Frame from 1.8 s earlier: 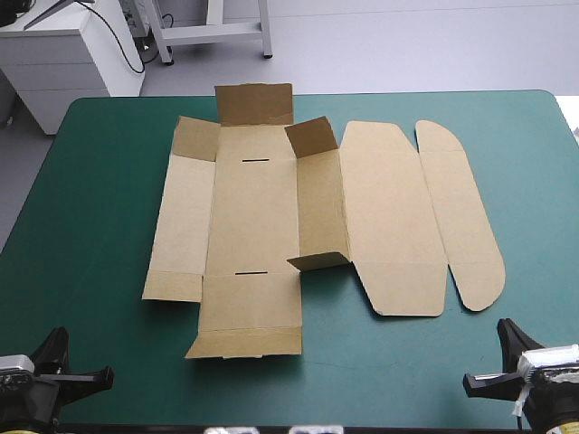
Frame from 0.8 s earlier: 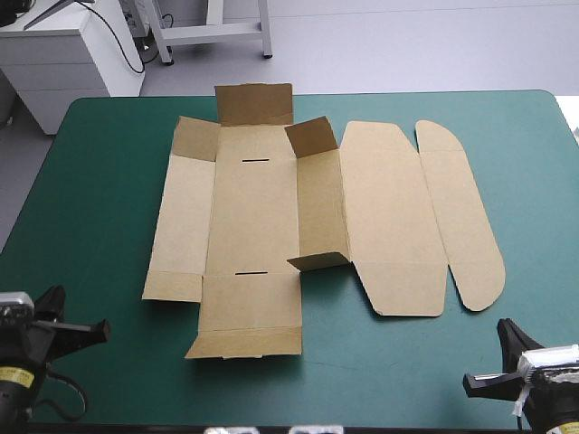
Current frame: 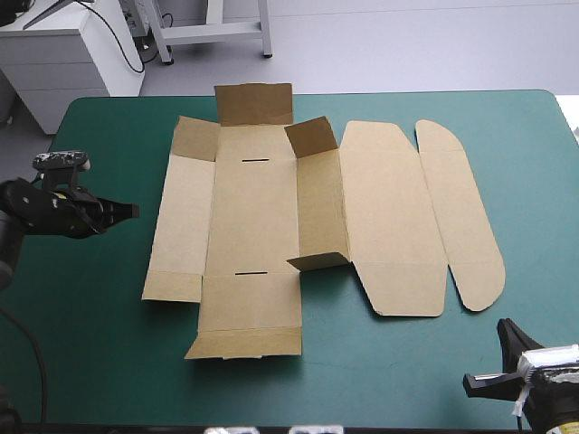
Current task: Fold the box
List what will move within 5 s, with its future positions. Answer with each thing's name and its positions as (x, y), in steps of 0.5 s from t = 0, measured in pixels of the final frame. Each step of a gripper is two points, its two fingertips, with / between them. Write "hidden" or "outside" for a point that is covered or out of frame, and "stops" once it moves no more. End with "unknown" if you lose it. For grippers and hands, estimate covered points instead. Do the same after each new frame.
brown cardboard box: (320, 222) (320, 222) (320, 222) (320, 222) (322, 222) (309, 218) (289, 215) (282, 270) (288, 290) (294, 295) (299, 300)
left gripper: (98, 205)/(102, 211) (115, 226)/(98, 235) (144, 231)/(122, 241) (173, 234)/(146, 247) (193, 231)/(176, 239) (182, 214)/(176, 216) (161, 183)/(156, 181) (209, 153)/(206, 147) (237, 155)/(236, 150) (245, 171)/(244, 164) (249, 189)/(249, 181)

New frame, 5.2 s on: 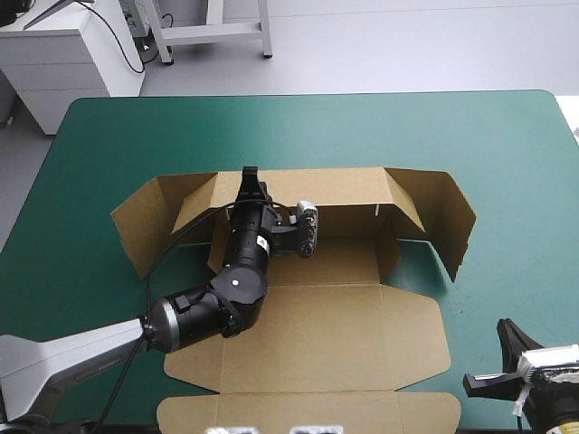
right gripper: (501, 321)/(508, 320) (501, 271)/(506, 269) (488, 193)/(493, 190) (451, 164)/(456, 161) (419, 189)/(423, 185) (408, 222)/(411, 218) (397, 255)/(400, 251) (385, 259)/(388, 255) (364, 258)/(376, 252) (359, 243)/(404, 229) (359, 231)/(405, 220)

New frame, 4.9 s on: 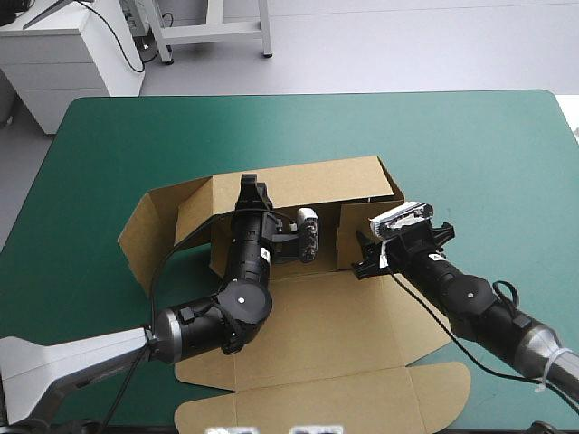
left gripper: (250, 201)/(250, 192) (249, 201)/(249, 192) (248, 200)/(248, 191) (247, 200)/(247, 191) (250, 201)/(250, 192) (250, 201)/(250, 192) (248, 201)/(248, 192) (248, 201)/(248, 192) (250, 212)/(251, 186) (268, 236)/(271, 189) (273, 259)/(273, 208)
right gripper: (357, 232)/(404, 221) (365, 226)/(408, 217) (371, 224)/(410, 215) (367, 229)/(407, 218) (351, 236)/(397, 222) (355, 228)/(400, 219) (369, 222)/(402, 216) (372, 220)/(402, 214) (367, 220)/(380, 217) (366, 216)/(377, 213) (376, 198)/(383, 195)

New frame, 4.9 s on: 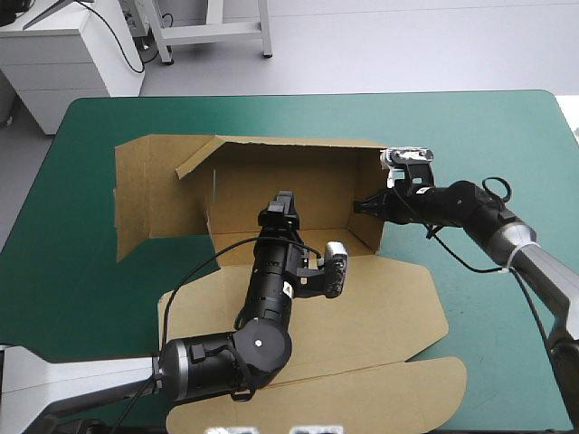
brown cardboard box: (293, 283) (322, 285) (333, 288) (335, 289) (327, 274) (329, 270) (335, 258) (338, 250) (338, 249) (335, 235) (324, 221)
left gripper: (274, 257)/(277, 209) (270, 273)/(254, 204) (161, 212)/(147, 182) (81, 191)/(71, 183) (84, 202)/(75, 202) (90, 200)/(83, 202) (89, 195)/(83, 198) (88, 193)/(82, 195) (88, 193)/(83, 195) (89, 195)/(83, 198) (121, 196)/(116, 199)
right gripper: (372, 200)/(379, 197) (398, 186)/(405, 184) (402, 189)/(408, 187) (405, 193)/(412, 192) (405, 185)/(412, 183) (405, 191)/(412, 189) (403, 180)/(424, 182) (400, 183)/(434, 187) (401, 199)/(425, 202) (412, 184)/(420, 183) (424, 160)/(431, 158)

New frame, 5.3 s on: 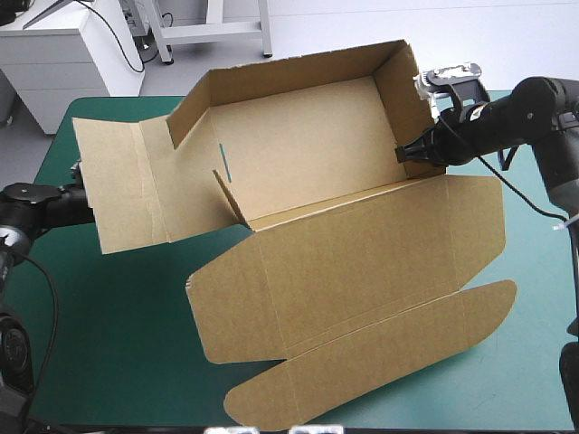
brown cardboard box: (312, 230) (345, 246) (357, 247) (361, 249) (365, 258) (357, 252) (348, 245) (343, 245) (337, 244) (331, 242) (328, 258)
left gripper: (163, 192)/(159, 196) (231, 179)/(229, 185) (252, 181)/(249, 187) (253, 181)/(250, 188) (257, 174)/(248, 193) (261, 169)/(250, 186) (268, 182)/(249, 193) (263, 193)/(238, 199) (250, 192)/(231, 196) (236, 191)/(223, 193) (238, 201)/(229, 202)
right gripper: (422, 160)/(430, 157) (422, 173)/(429, 171) (423, 175)/(430, 173) (423, 176)/(431, 174) (424, 184)/(432, 183) (417, 181)/(424, 179) (402, 177)/(409, 174) (394, 176)/(401, 174) (393, 178)/(400, 175) (391, 179)/(399, 177) (391, 197)/(399, 196)

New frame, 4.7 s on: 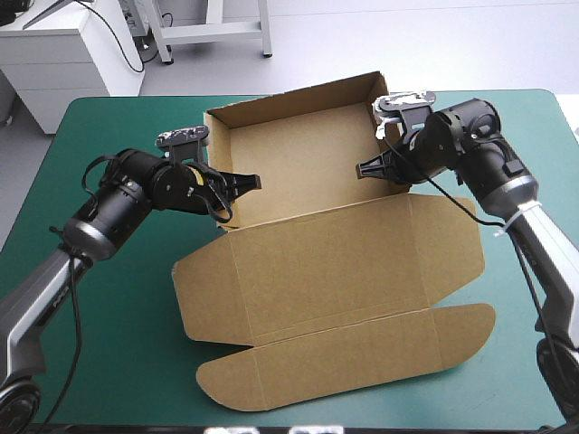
brown cardboard box: (329, 241) (327, 267) (326, 291) (322, 292) (319, 291) (319, 290) (319, 290) (319, 290) (343, 262) (373, 228) (437, 218)
left gripper: (232, 191)/(221, 192) (242, 207)/(233, 207) (252, 223)/(244, 223) (254, 225)/(236, 224) (265, 224)/(225, 221) (270, 176)/(219, 175) (220, 149)/(167, 149) (161, 240)/(114, 235) (147, 289)/(121, 285) (142, 328)/(138, 325) (141, 326)/(137, 324)
right gripper: (391, 180)/(398, 178) (392, 206)/(399, 205) (392, 232)/(400, 231) (385, 233)/(399, 233) (372, 234)/(405, 234) (364, 197)/(410, 194) (374, 175)/(422, 174) (372, 207)/(418, 204) (400, 192)/(427, 191) (437, 167)/(444, 167) (507, 171)/(522, 177)

